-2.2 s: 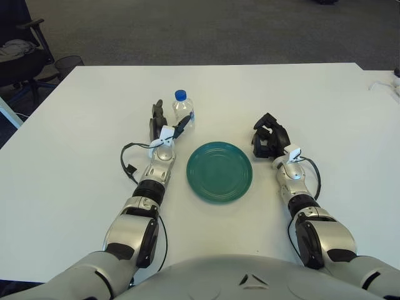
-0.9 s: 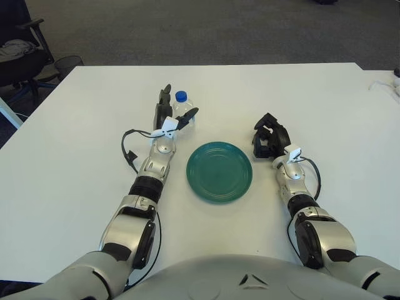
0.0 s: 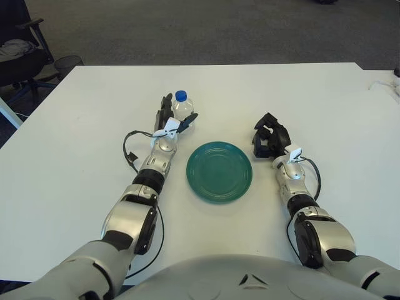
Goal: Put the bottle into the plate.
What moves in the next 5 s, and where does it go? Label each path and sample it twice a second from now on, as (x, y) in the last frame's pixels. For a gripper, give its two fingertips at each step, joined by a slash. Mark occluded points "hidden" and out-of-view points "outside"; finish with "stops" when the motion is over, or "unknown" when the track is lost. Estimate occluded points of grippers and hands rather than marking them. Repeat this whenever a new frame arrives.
clear plastic bottle with blue cap: (184, 111) (185, 109) (188, 108) (188, 108) (189, 108) (198, 107) (202, 105) (202, 97) (203, 85) (207, 94) (205, 107)
left gripper: (197, 114)/(171, 94) (199, 112)/(174, 94) (202, 112)/(176, 94) (201, 112)/(178, 95) (201, 109)/(181, 95) (207, 106)/(192, 93) (211, 105)/(198, 92) (211, 98)/(197, 84) (211, 87)/(196, 71) (213, 101)/(212, 76) (208, 122)/(219, 92)

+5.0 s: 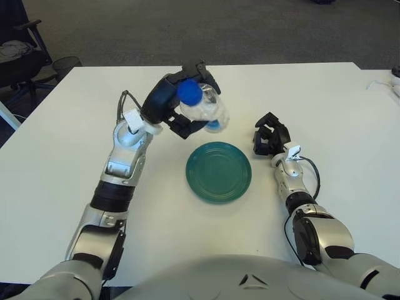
clear plastic bottle with blue cap: (205, 107) (204, 124) (202, 141) (198, 143) (196, 136) (200, 135) (205, 139) (209, 143) (210, 148) (210, 151) (211, 152)
left gripper: (208, 122)/(219, 92) (203, 140)/(219, 112) (199, 157)/(218, 133) (194, 159)/(213, 138) (192, 151)/(210, 135) (194, 148)/(213, 135) (197, 151)/(219, 140) (199, 153)/(225, 145) (199, 158)/(226, 151) (199, 162)/(226, 155) (201, 163)/(227, 155)

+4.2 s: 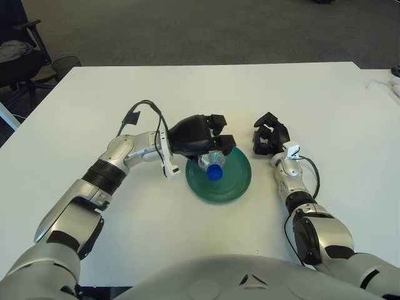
clear plastic bottle with blue cap: (210, 151) (211, 152) (211, 153) (212, 154) (213, 157) (216, 160) (215, 160) (215, 159) (214, 158) (214, 156) (214, 153)
left gripper: (199, 161)/(226, 154) (200, 162)/(226, 155) (201, 164)/(227, 155) (202, 166)/(227, 155) (202, 168)/(229, 157) (202, 170)/(238, 155) (201, 171)/(248, 147) (201, 170)/(250, 144) (202, 171)/(249, 140) (204, 172)/(248, 137) (202, 168)/(250, 137)

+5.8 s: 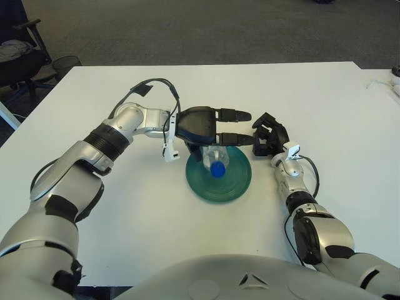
clear plastic bottle with blue cap: (215, 154) (216, 161) (215, 167) (209, 167) stops
left gripper: (199, 160)/(255, 141) (198, 157)/(254, 142) (198, 154)/(254, 143) (202, 151)/(256, 137) (220, 129)/(252, 94) (205, 82)/(211, 63) (192, 72)/(191, 60) (179, 96)/(180, 86) (176, 117)/(178, 107) (176, 133)/(178, 122) (174, 140)/(176, 130)

